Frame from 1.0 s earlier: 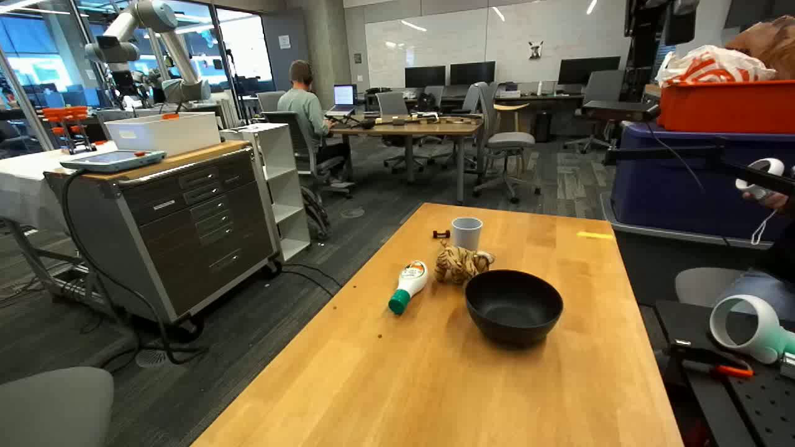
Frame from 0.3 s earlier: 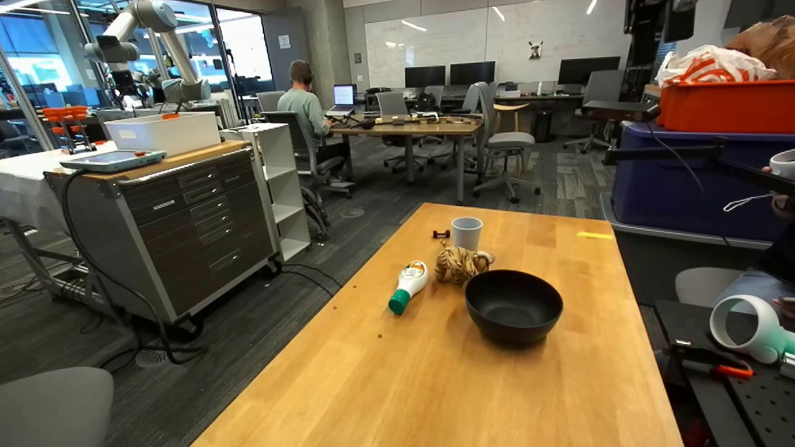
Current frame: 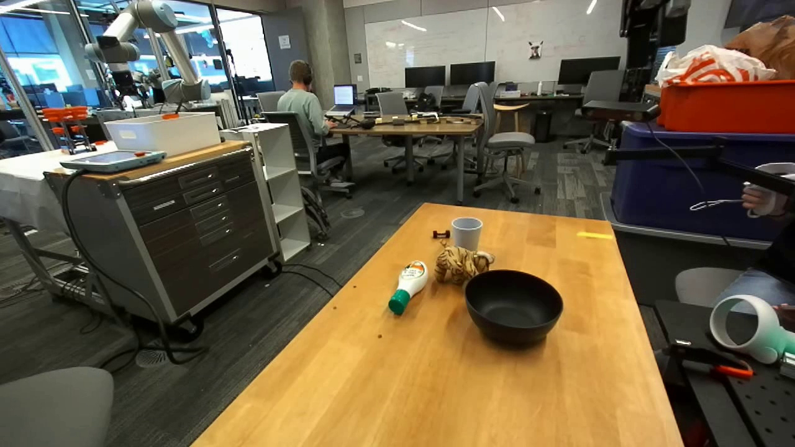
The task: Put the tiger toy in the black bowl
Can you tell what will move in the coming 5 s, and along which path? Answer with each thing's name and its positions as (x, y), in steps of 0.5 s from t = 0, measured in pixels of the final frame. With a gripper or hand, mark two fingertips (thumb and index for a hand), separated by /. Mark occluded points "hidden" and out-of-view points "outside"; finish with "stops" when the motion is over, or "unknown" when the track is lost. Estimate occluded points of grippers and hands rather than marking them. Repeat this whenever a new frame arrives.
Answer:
human hand: (763, 184)/(744, 186) (715, 187)/(695, 187) (686, 199)/(665, 198) (665, 216)/(645, 214) (655, 233)/(637, 233) (648, 250)/(632, 253) (640, 262)/(627, 267) (634, 268)/(624, 273) (632, 271)/(622, 276) (633, 269)/(623, 274) (638, 263)/(626, 268)
gripper: (638, 66)/(668, 47) (584, 90)/(590, 82) (535, 122)/(521, 119) (504, 145)/(481, 147) (496, 174)/(469, 180) (492, 199)/(463, 207) (489, 221)/(459, 231) (489, 239)/(458, 250) (486, 246)/(454, 258) (480, 254)/(456, 264) (464, 259)/(459, 261)

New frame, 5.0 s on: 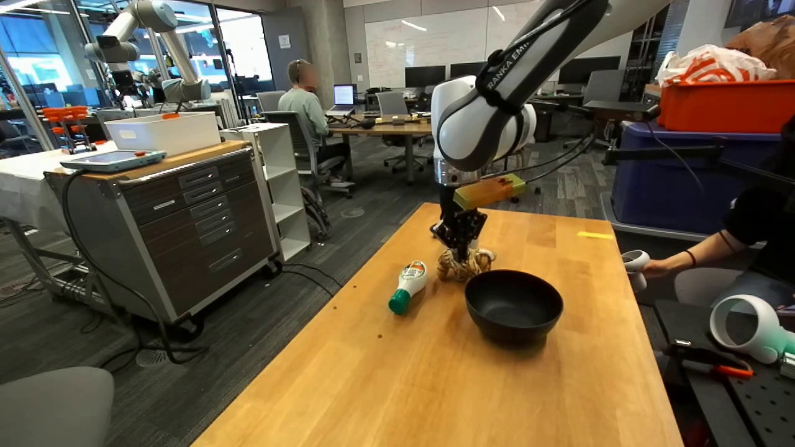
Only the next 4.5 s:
striped plush tiger toy: (465, 263) (459, 260) (456, 238) (459, 209) (532, 238) (562, 264) (534, 265) (516, 287) (511, 304) (509, 304)
human hand: (638, 263)/(626, 268) (651, 243)/(636, 250) (682, 230)/(664, 236) (719, 223)/(697, 228) (715, 251)/(694, 258) (700, 253)/(679, 259) (681, 251)/(659, 253) (676, 243)/(651, 242) (707, 211)/(682, 214) (749, 173)/(729, 180)
gripper: (464, 259)/(459, 261) (459, 255)/(458, 255) (451, 225)/(450, 225) (472, 183)/(471, 183) (543, 210)/(543, 210) (575, 236)/(574, 237) (559, 239)/(559, 239) (522, 237)/(519, 239) (523, 222)/(503, 230) (538, 133)/(521, 130)

